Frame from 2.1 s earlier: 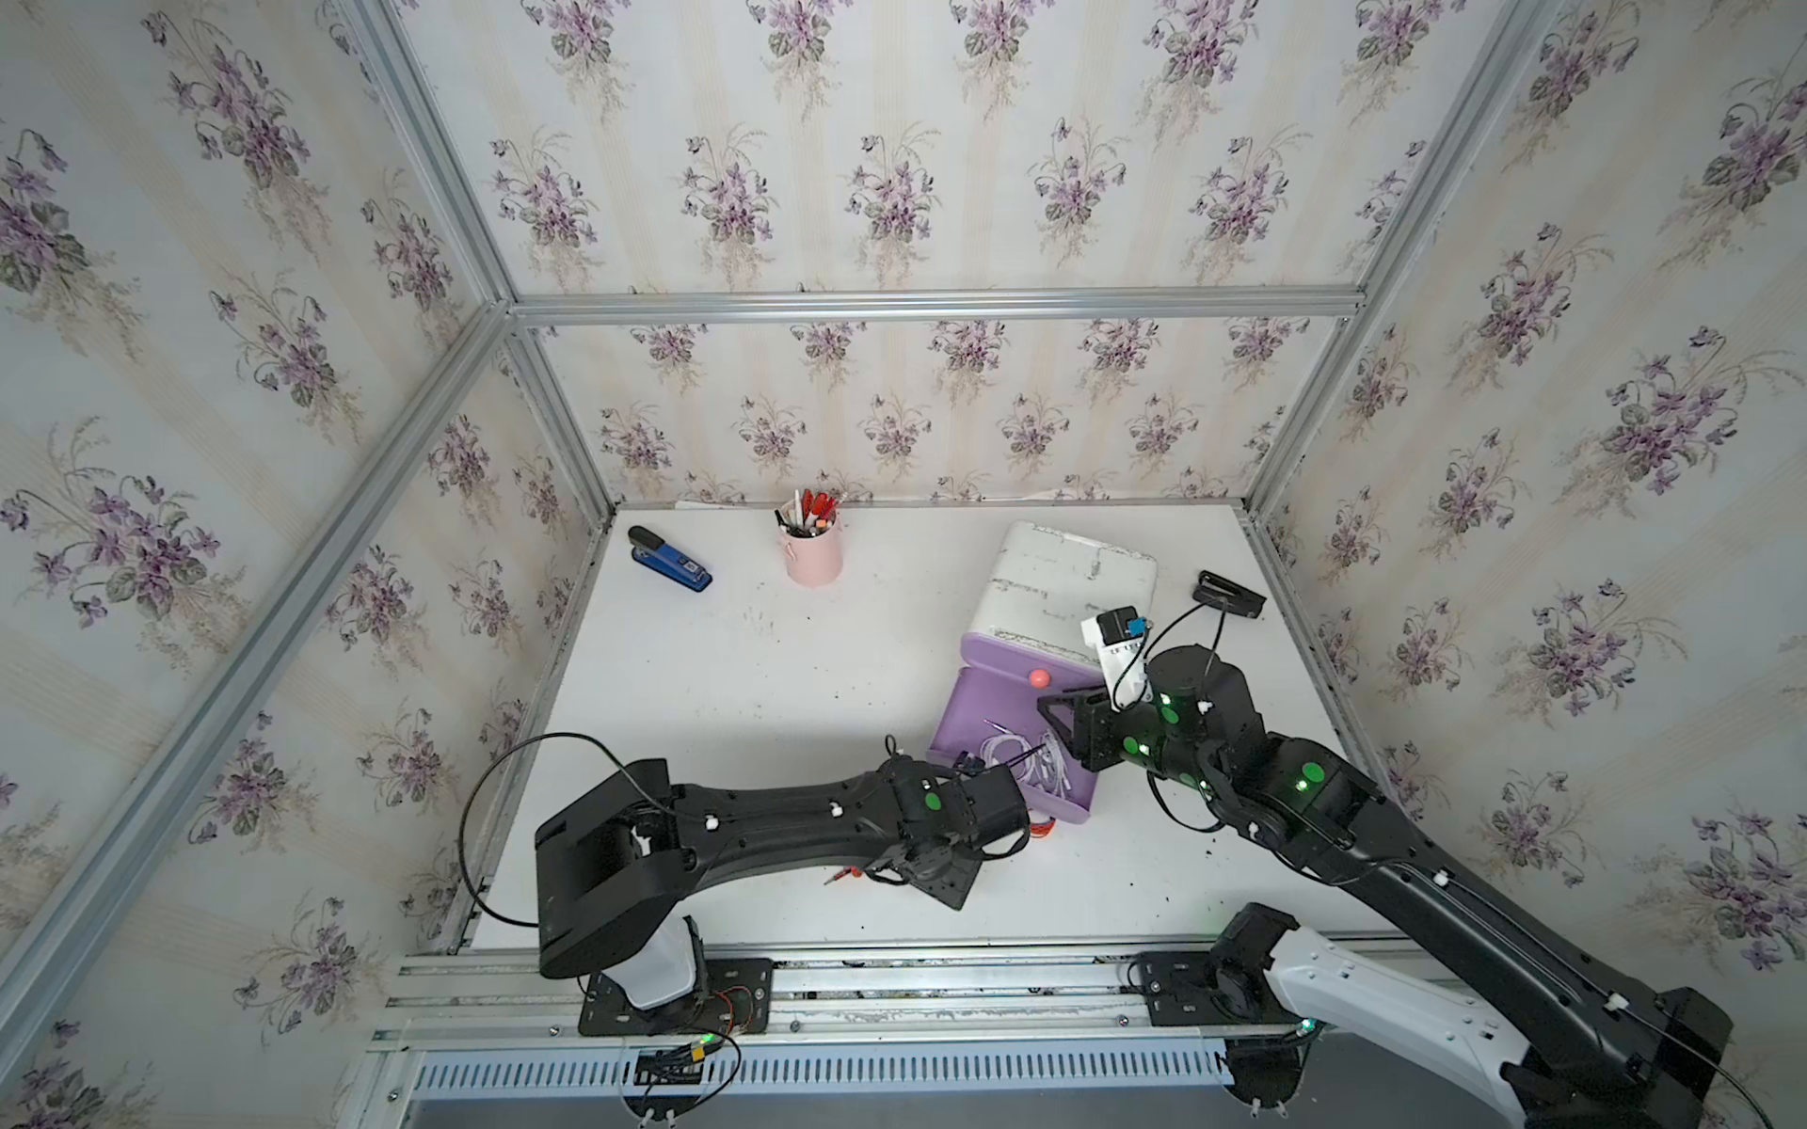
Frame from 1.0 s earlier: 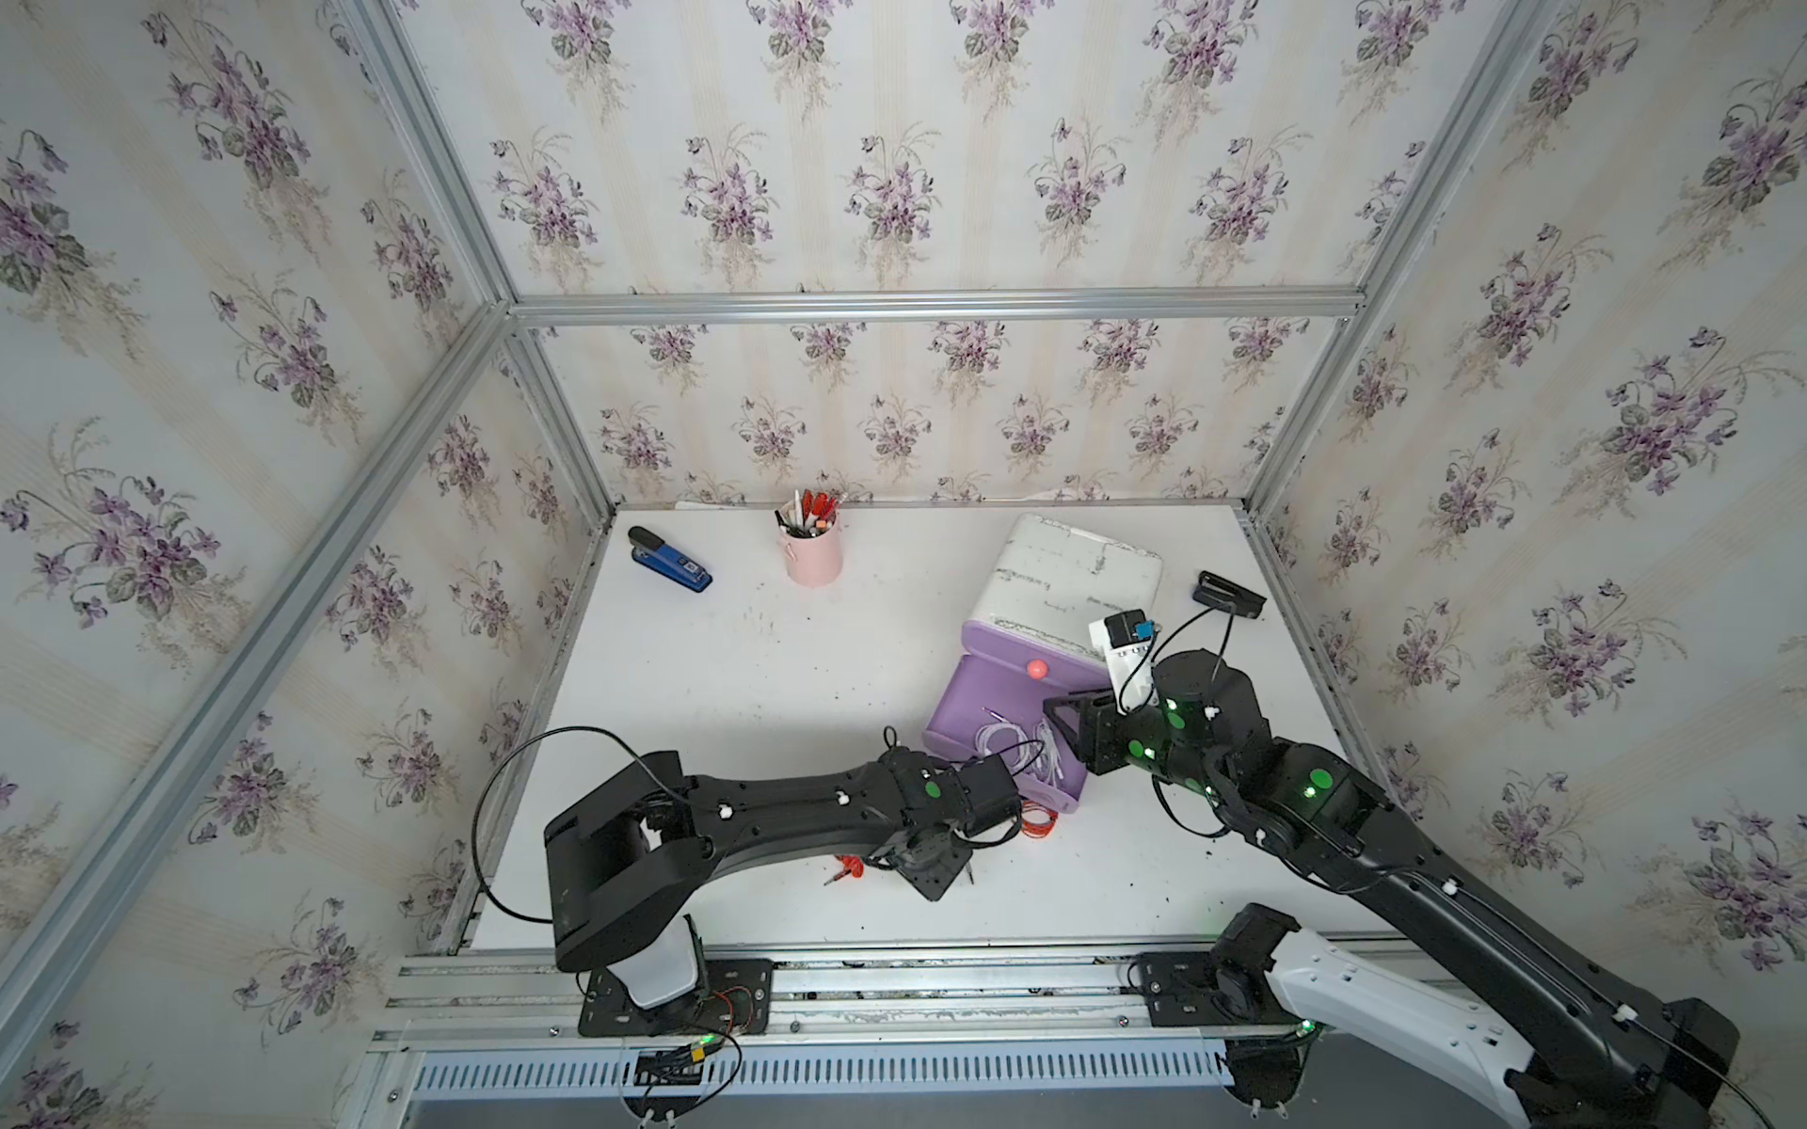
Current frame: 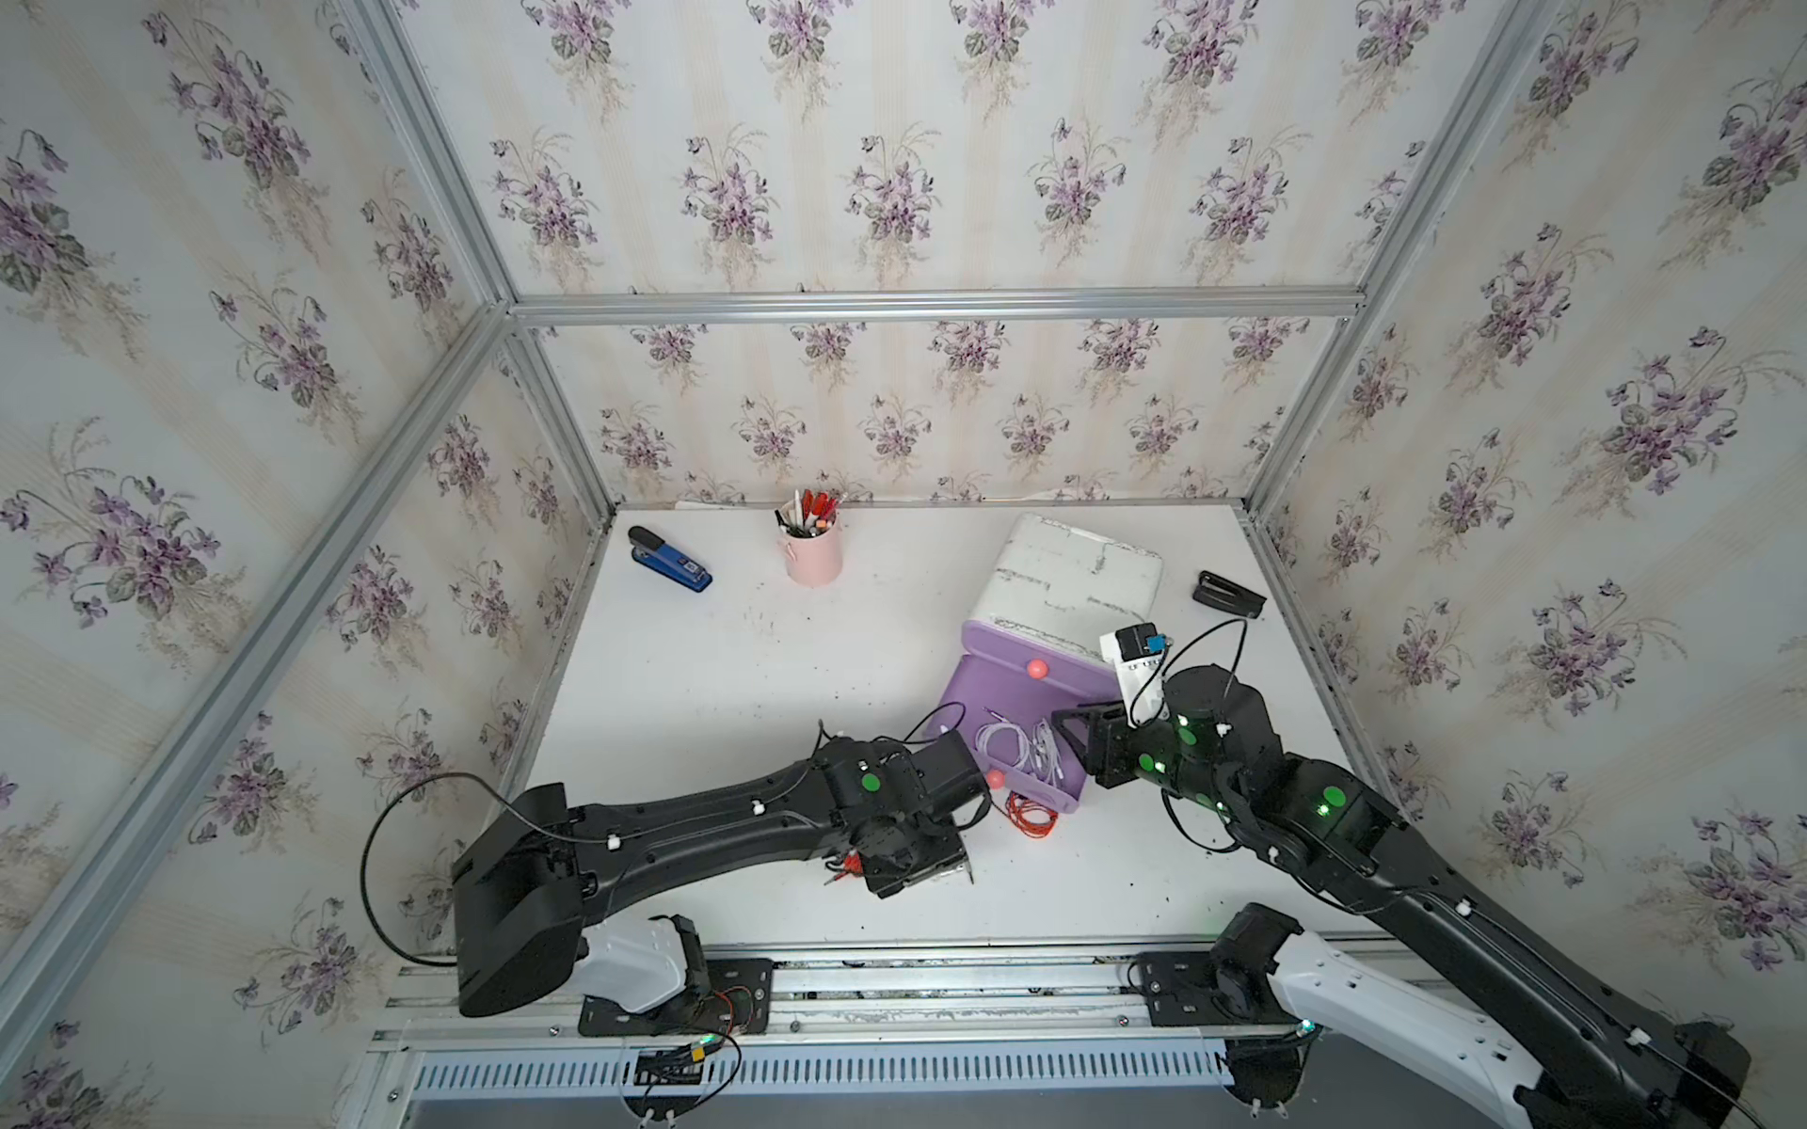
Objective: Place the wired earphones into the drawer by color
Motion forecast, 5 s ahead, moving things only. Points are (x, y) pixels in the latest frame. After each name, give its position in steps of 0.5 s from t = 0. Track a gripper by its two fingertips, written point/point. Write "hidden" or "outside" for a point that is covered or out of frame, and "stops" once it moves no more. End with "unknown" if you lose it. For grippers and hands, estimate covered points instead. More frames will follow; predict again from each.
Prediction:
white wired earphones: (940, 852) (940, 852) (940, 852) (940, 852) (936, 859) (925, 856) (902, 846) (872, 828) (860, 812) stops
robot's left gripper: (910, 878)/(952, 858) (894, 903)/(929, 877) (895, 896)/(924, 873) (898, 889)/(923, 869) (900, 883)/(912, 873) (900, 865)/(903, 864) (885, 843)/(888, 841) (829, 827)/(832, 826) stops
robot's right gripper: (1054, 716)/(1077, 710) (1053, 719)/(1076, 713) (1057, 727)/(1080, 721) (1061, 734)/(1084, 728) (1064, 736)/(1087, 729) (1063, 736)/(1086, 729) (1037, 733)/(1066, 724) (967, 741)/(989, 731) (885, 813)/(904, 794) (864, 806)/(885, 789) (864, 802)/(874, 794)

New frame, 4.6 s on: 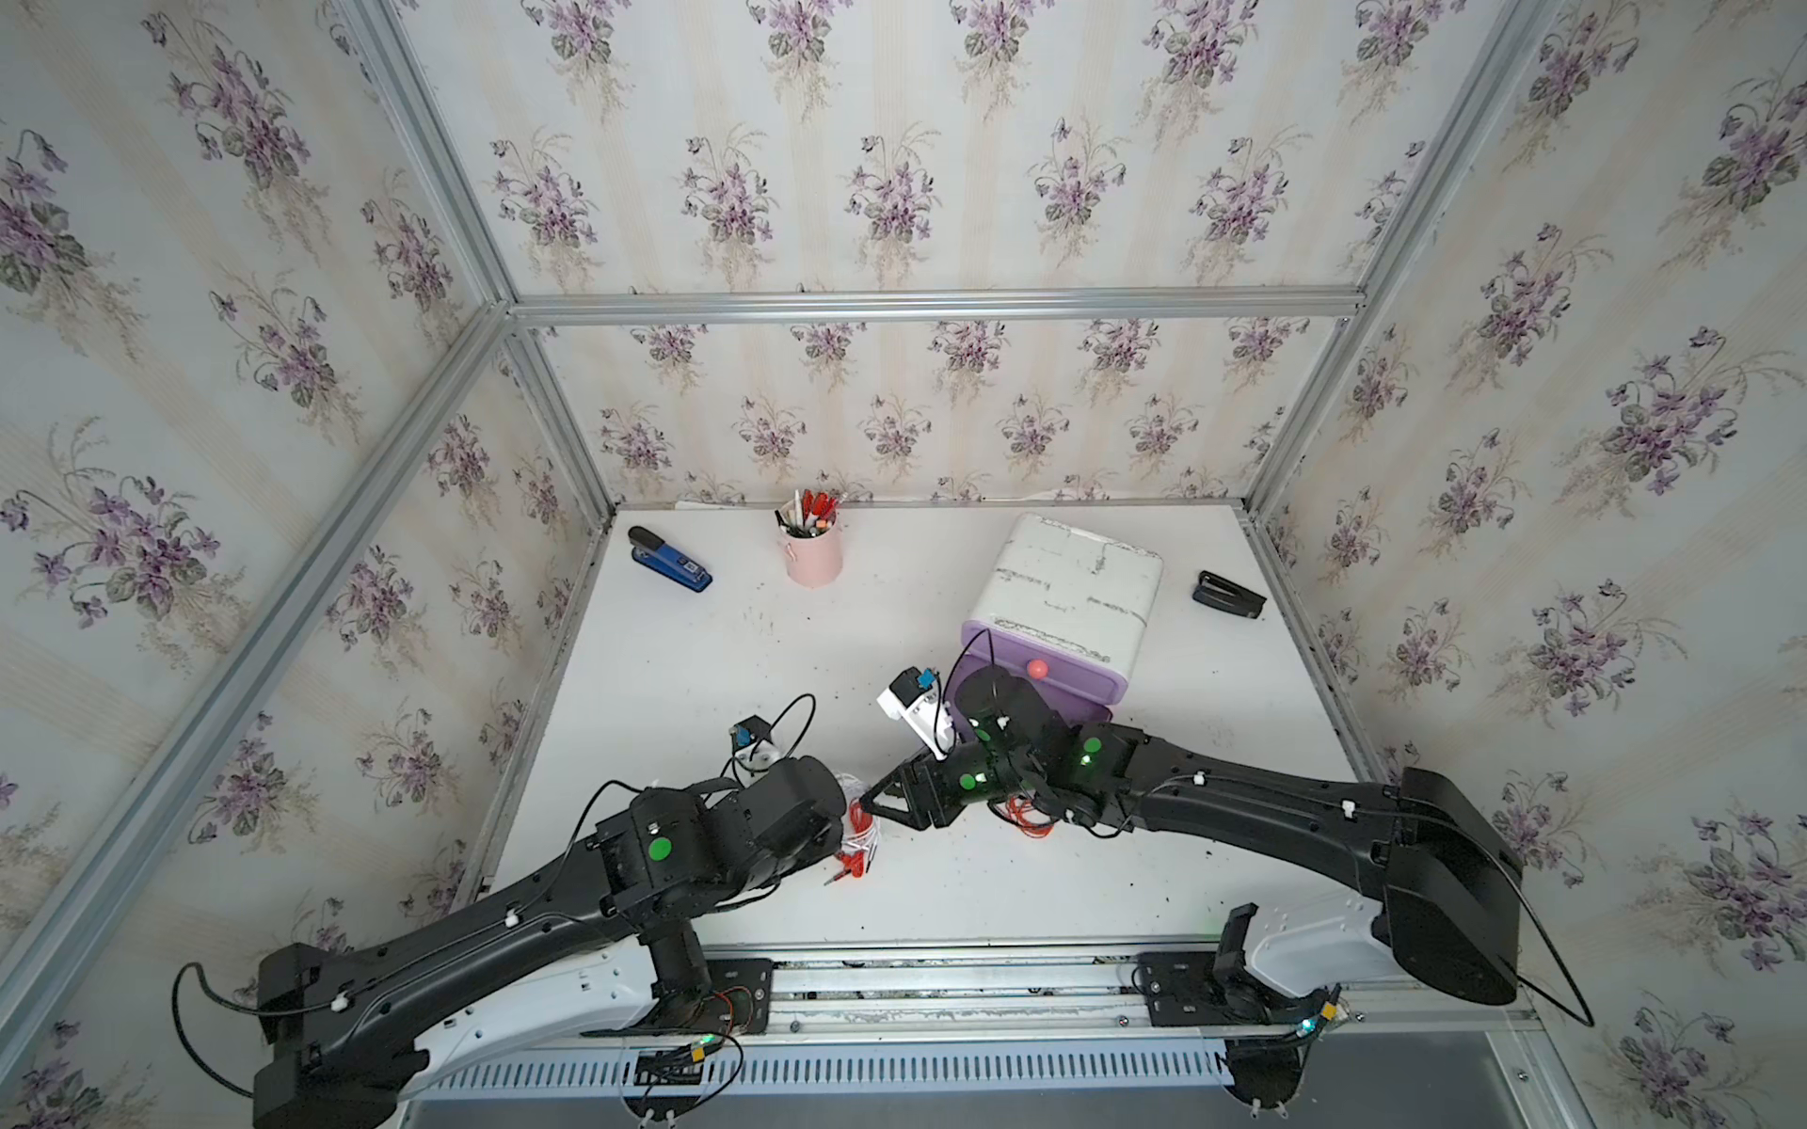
white wired earphones: (855, 804) (855, 802) (861, 792) (946, 736) (993, 709) (988, 717) (982, 723) (985, 726) (993, 733) stops
robot's left gripper: (823, 822)/(825, 821) (825, 820)/(827, 819) (815, 823)/(844, 809) (799, 813)/(853, 792) (801, 809)/(854, 791) (798, 816)/(851, 797) (795, 821)/(848, 802) (796, 825)/(849, 806) (805, 831)/(858, 813) (905, 819)/(910, 818) (956, 807)/(957, 807)
robot's right gripper: (863, 805)/(882, 789) (865, 800)/(869, 797) (869, 785)/(871, 784) (954, 703)/(957, 702) (1011, 699)/(1013, 698) (1005, 708)/(1007, 707) (997, 716)/(999, 715) (992, 722)/(1002, 717) (992, 705)/(1009, 698) (1057, 568)/(1090, 566) (1119, 462)/(1142, 471)

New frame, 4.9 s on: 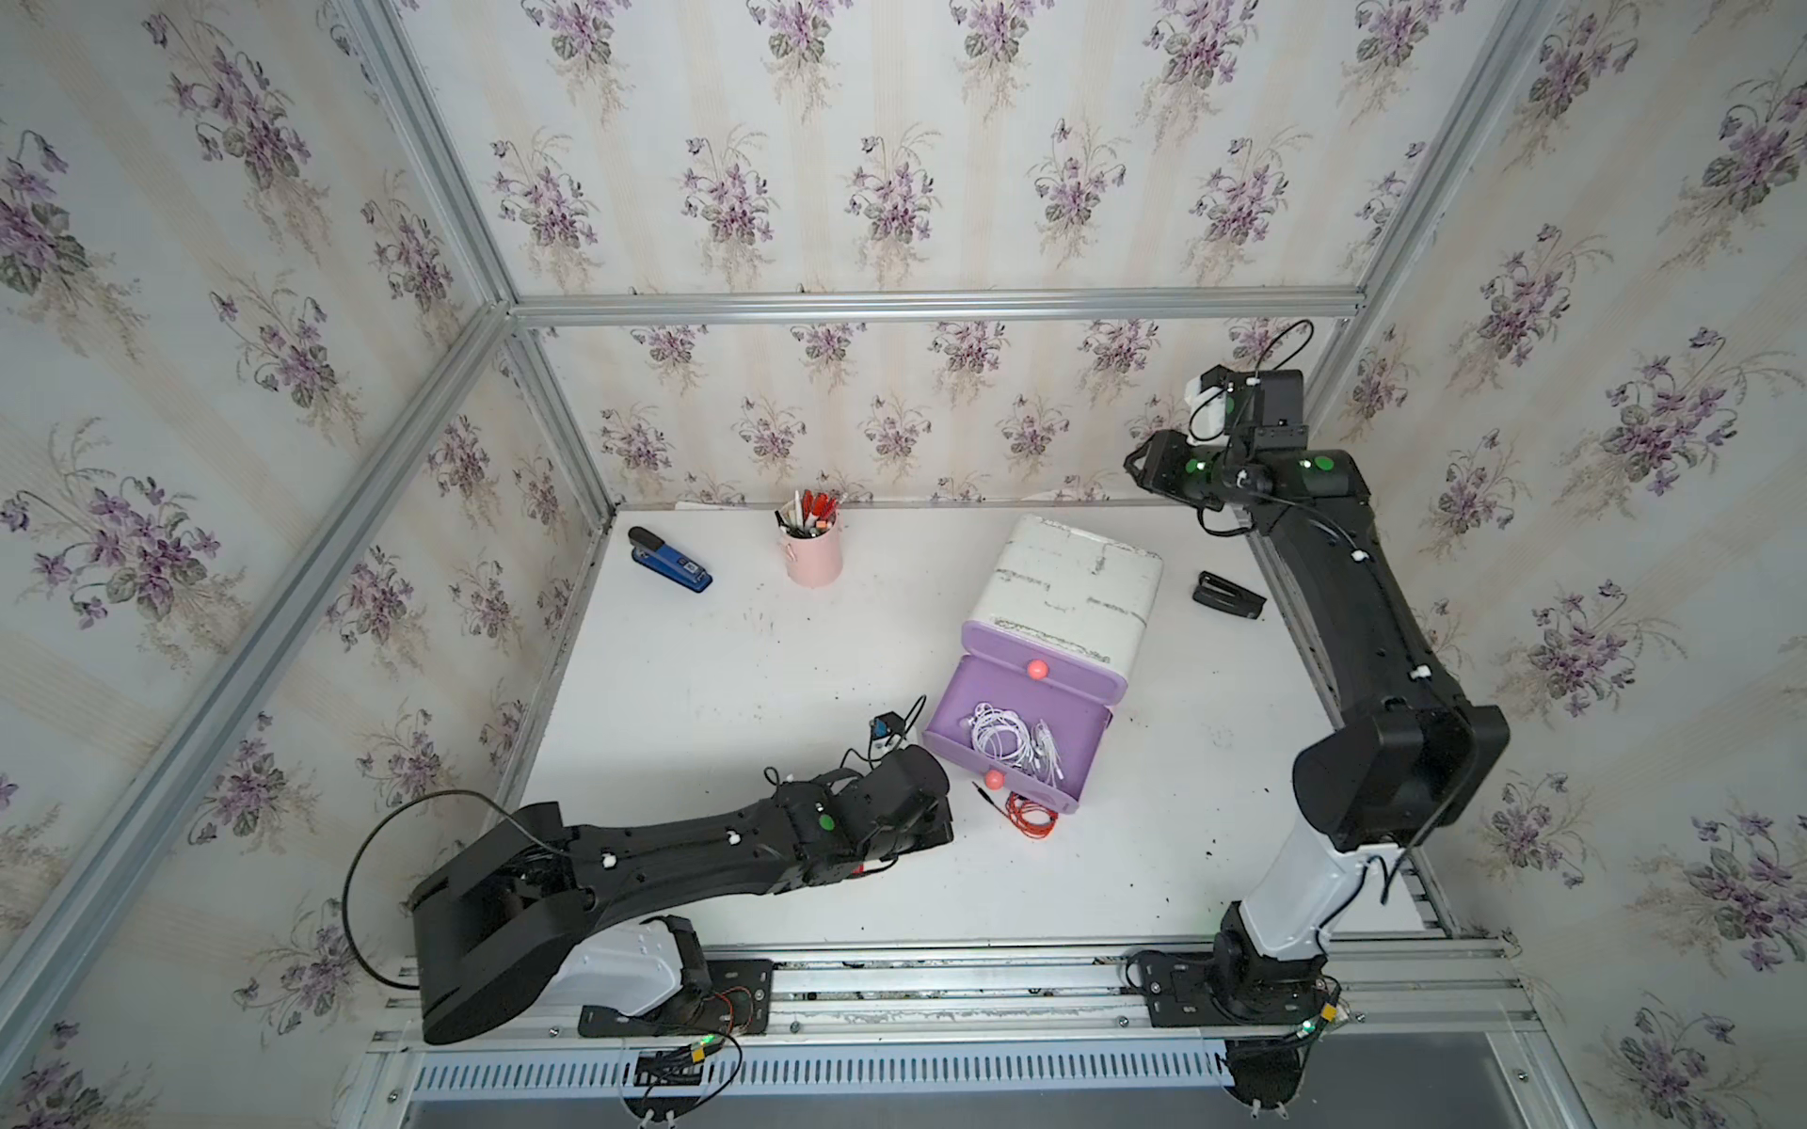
purple drawer with pink knob: (1016, 734) (1023, 728) (1031, 723) (1040, 692) (1039, 675) stops
robot's left gripper: (944, 810)/(944, 810) (981, 791)/(982, 791) (998, 764)/(998, 764) (1010, 715)/(1010, 714) (1012, 699)/(1013, 699) (1003, 699)/(1015, 692) (971, 729)/(985, 722) (963, 754)/(980, 747) stops
robot's right gripper: (1127, 461)/(1153, 471) (1113, 508)/(1118, 511) (1102, 528)/(1104, 529) (1097, 538)/(1098, 539) (1097, 536)/(1098, 537) (1097, 533)/(1103, 536) (1105, 503)/(1116, 507) (1092, 528)/(1096, 530) (1096, 512)/(1099, 513) (1086, 541)/(1088, 542) (1087, 544)/(1088, 544)

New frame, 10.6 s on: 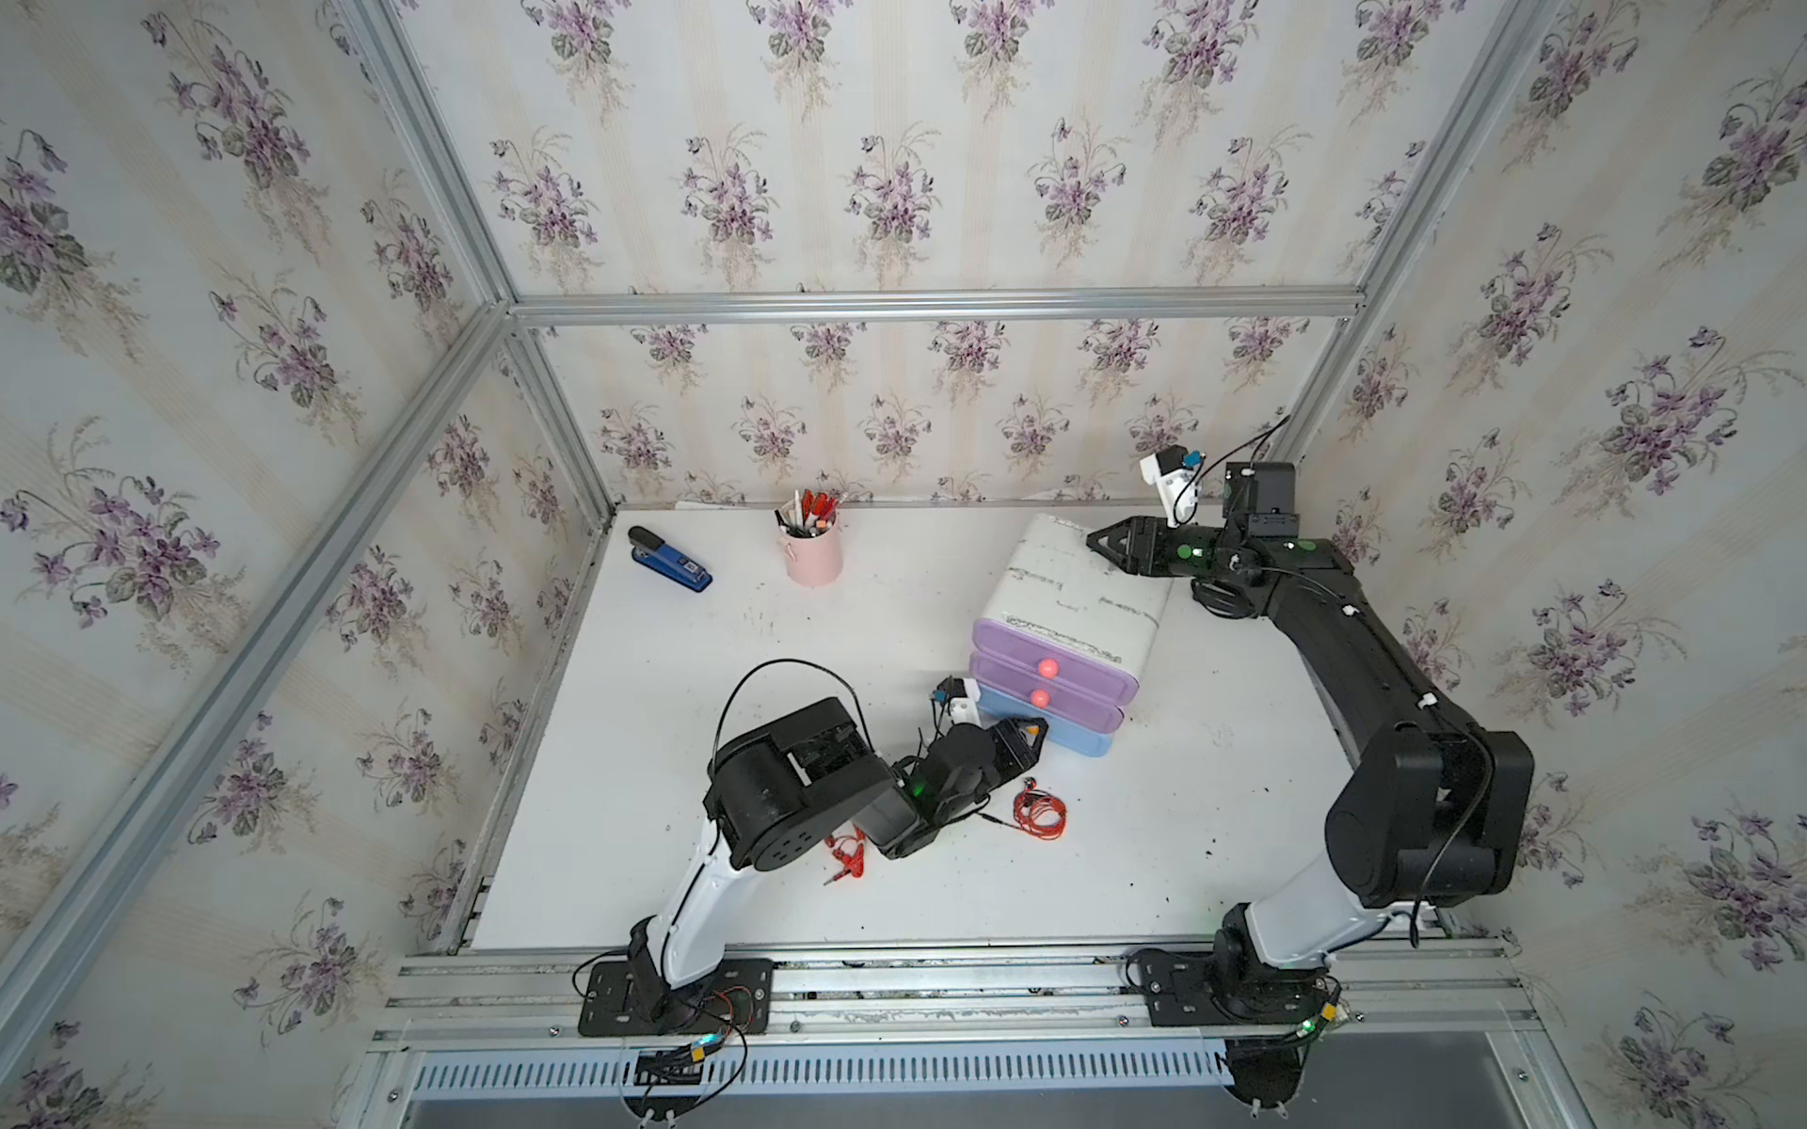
robot's left gripper: (1024, 737)/(1044, 725) (1031, 734)/(1039, 729) (1005, 748)/(1009, 745) (1002, 755)/(1023, 744) (1008, 748)/(1032, 737) (1014, 727)/(1032, 718) (1018, 721)/(1028, 717) (1011, 727)/(1020, 722) (1007, 732)/(1016, 727) stops
robot's right gripper: (1088, 542)/(1108, 544) (1089, 542)/(1108, 544) (1088, 543)/(1107, 544) (1077, 559)/(1102, 557) (1067, 550)/(1092, 548) (1065, 571)/(1089, 570) (1062, 575)/(1086, 573) (1043, 624)/(1067, 617) (1016, 673)/(1032, 664) (1026, 729)/(1028, 728) (1043, 734)/(1044, 733)

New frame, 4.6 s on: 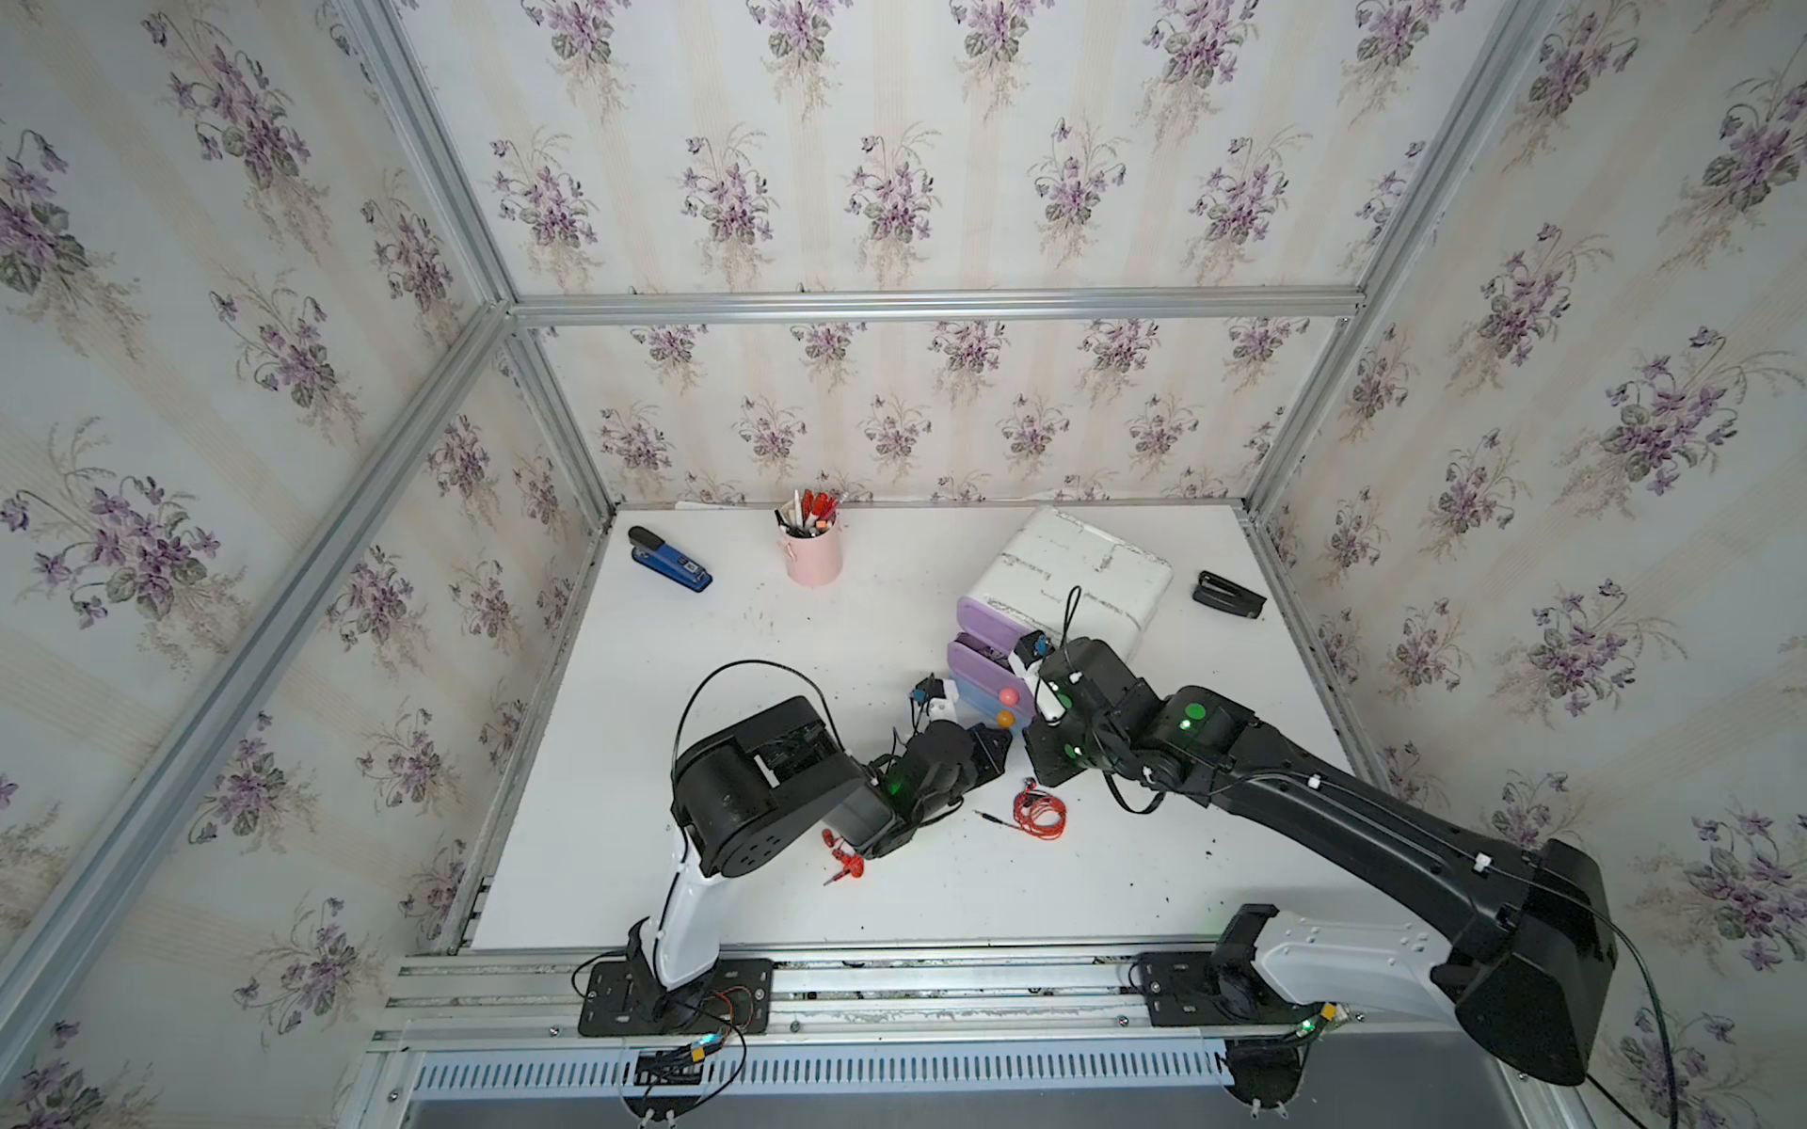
blue drawer with orange knob: (1025, 706) (1026, 702) (1027, 699) (1028, 697) (1028, 697) (1028, 697) (1028, 697) (1022, 703) (1012, 712) (999, 722) (983, 732)
robot's left gripper: (1007, 737)/(1011, 735) (1005, 738)/(1009, 736) (1003, 741)/(1008, 738) (999, 742)/(1010, 736) (1001, 735)/(1017, 725) (1005, 721)/(1018, 712) (1010, 717)/(1017, 712) (1003, 724)/(1011, 719) (989, 735)/(998, 730) (969, 750)/(978, 745) (943, 764)/(951, 759)
robot's right gripper: (1030, 735)/(1031, 735) (1051, 730)/(1053, 729) (1059, 707)/(1061, 707) (1060, 700)/(1065, 698) (1018, 698)/(1035, 691) (1046, 580)/(1066, 575) (1067, 574)/(1085, 571) (1081, 565)/(1099, 564) (1091, 570)/(1108, 573) stops

